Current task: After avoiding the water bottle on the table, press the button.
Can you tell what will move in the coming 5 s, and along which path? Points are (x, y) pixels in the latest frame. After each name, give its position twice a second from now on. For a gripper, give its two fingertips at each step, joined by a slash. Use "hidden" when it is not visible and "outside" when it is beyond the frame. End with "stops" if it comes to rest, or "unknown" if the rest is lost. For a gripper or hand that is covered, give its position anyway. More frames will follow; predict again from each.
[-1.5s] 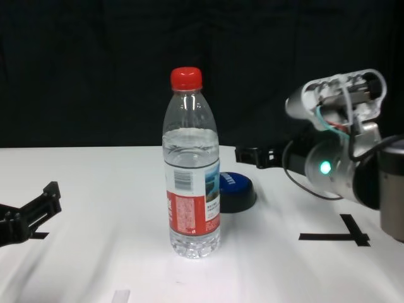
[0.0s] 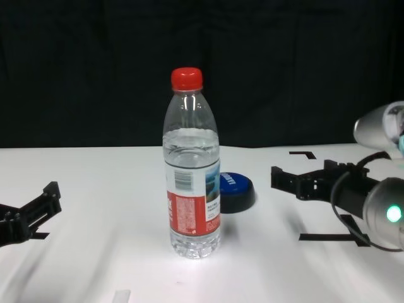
robot's right gripper: (278, 156)/(329, 152) (284, 158)/(337, 154) (286, 166)/(340, 161) (280, 182)/(335, 176) (273, 191)/(328, 183) (272, 191)/(327, 182) (272, 190)/(328, 182) (273, 190)/(328, 182) (272, 190)/(328, 182) stops

